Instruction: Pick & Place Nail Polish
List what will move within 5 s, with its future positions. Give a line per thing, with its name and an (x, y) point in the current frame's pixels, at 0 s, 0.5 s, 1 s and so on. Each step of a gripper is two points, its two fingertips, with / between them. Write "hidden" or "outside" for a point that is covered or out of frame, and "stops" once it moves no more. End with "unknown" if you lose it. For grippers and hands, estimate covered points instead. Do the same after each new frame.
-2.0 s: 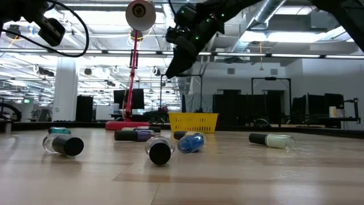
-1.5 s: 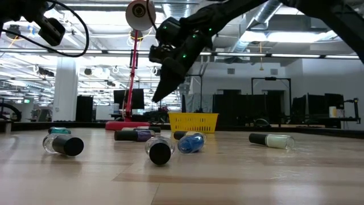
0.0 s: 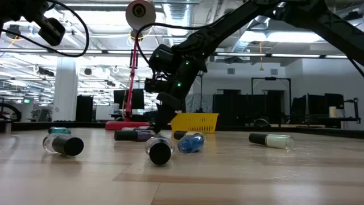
white nail polish bottle with black cap: (149, 130) (147, 130) (144, 99) (163, 72) (187, 82) (189, 100) (189, 111) (188, 112) (188, 112) hidden hidden
robot's right gripper: (155, 133)/(156, 132) (156, 133)/(157, 133) (146, 103)/(147, 104) (172, 66)/(173, 67) (201, 91)/(201, 92) (192, 104)/(192, 104) (194, 113)/(195, 113) (192, 112)/(193, 112) (192, 113)/(193, 113) (194, 121)/(196, 121) (195, 125)/(197, 125)

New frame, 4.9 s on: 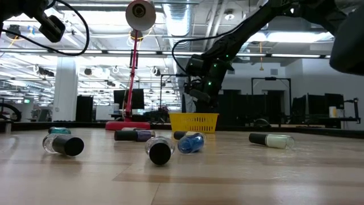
teal nail polish bottle: (59, 132) (59, 132) (59, 132) (59, 132) (59, 132) (59, 132) (59, 132) (59, 132) (63, 131) (79, 127) (101, 112)
robot's left gripper: outside outside outside outside (92, 55)/(83, 50) (87, 92)/(70, 89) (70, 121)/(49, 120) (70, 128)/(50, 128) (63, 140)/(48, 141) (60, 139)/(55, 139) (98, 118)/(95, 118)
robot's right gripper: (195, 125)/(197, 125) (193, 117)/(196, 118) (183, 71)/(186, 75) (222, 11)/(222, 18) outside outside outside outside outside outside outside/(242, 3)

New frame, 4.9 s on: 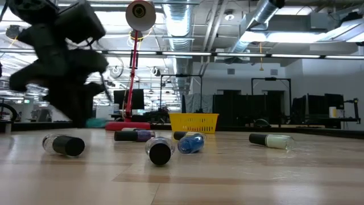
teal nail polish bottle: (92, 123) (139, 70) (167, 38) (169, 33) (171, 31) (171, 33) (172, 33) (172, 34) (172, 35) (188, 55) (195, 87)
robot's left gripper: (88, 125)/(84, 125) (152, 64)/(153, 64) (164, 42)/(164, 42) (167, 34)/(167, 35) (168, 34)/(168, 35) (169, 36)/(170, 37) (169, 37)/(169, 37) (168, 37)/(169, 38) (169, 35)/(170, 37) (155, 35)/(161, 41) (153, 36)/(159, 40)
robot's right gripper: outside (204, 4)/(207, 15) (184, 18)/(189, 30) (180, 15)/(187, 31) (172, 26)/(178, 40) (173, 28)/(176, 36) (172, 26)/(177, 37) (174, 30)/(176, 34) (174, 31)/(176, 35) (185, 44)/(187, 47) (204, 92)/(207, 93)

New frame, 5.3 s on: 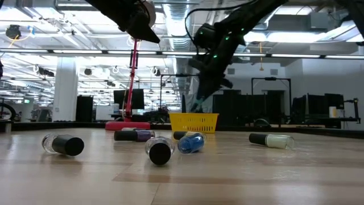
teal nail polish bottle: (197, 105) (191, 111) (187, 112) hidden hidden hidden hidden hidden hidden hidden hidden
robot's left gripper: (152, 36)/(158, 41) (152, 37)/(158, 41) (152, 37)/(158, 41) (152, 37)/(158, 41) (152, 37)/(159, 40) (151, 37)/(159, 39) (152, 55)/(154, 54) (137, 97)/(131, 96) (137, 107)/(126, 109) (135, 131)/(122, 134) (130, 136)/(124, 137)
robot's right gripper: (198, 100)/(200, 101) (189, 109)/(191, 110) (187, 108)/(189, 109) (186, 115)/(188, 116) (186, 115)/(189, 117) (186, 116)/(191, 118) (192, 92)/(199, 96) (208, 31)/(211, 38) (209, 33)/(212, 40) (207, 31)/(210, 39) (206, 30)/(210, 38)

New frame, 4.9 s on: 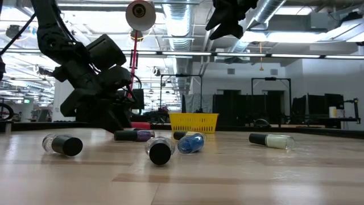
pale nail polish bottle with black cap: (134, 131) (135, 130) (151, 81) (158, 47) (166, 76) (177, 120) (179, 130) stops
robot's left gripper: (131, 135)/(123, 137) (130, 133)/(127, 134) (145, 70)/(145, 69) (150, 55)/(151, 53) (151, 61)/(152, 60) (152, 60)/(152, 60) (145, 82)/(147, 82) (159, 110)/(162, 111) (168, 125)/(171, 126) (170, 128)/(173, 129) (170, 128)/(173, 129)
robot's right gripper: (206, 30)/(210, 38) (206, 29)/(210, 38) (197, 29)/(206, 43) (165, 34)/(174, 51) (162, 34)/(171, 51) (170, 46)/(180, 61) (178, 50)/(187, 64) outside/(205, 19) outside/(218, 1) stops

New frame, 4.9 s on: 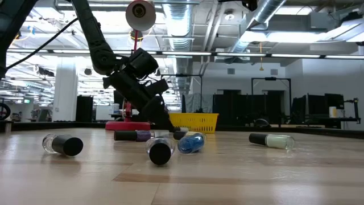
pale nail polish bottle with black cap: (179, 130) (179, 130) (179, 130) (181, 130) (184, 125) (184, 111) (182, 94) (184, 91) (188, 106) hidden hidden
robot's left gripper: (170, 128)/(173, 129) (170, 129)/(172, 130) (174, 134)/(177, 135) (175, 136)/(177, 137) (176, 136)/(177, 136) (183, 82)/(184, 81) (176, 49)/(177, 49) (179, 97)/(180, 97) (184, 109)/(185, 110) (183, 110)/(185, 110) (173, 72)/(178, 71)
robot's right gripper: outside/(218, 0) outside outside outside outside (209, 0)/(216, 18) (192, 18)/(201, 35) outside/(210, 14) outside/(210, 9) outside/(211, 10) outside/(221, 17)

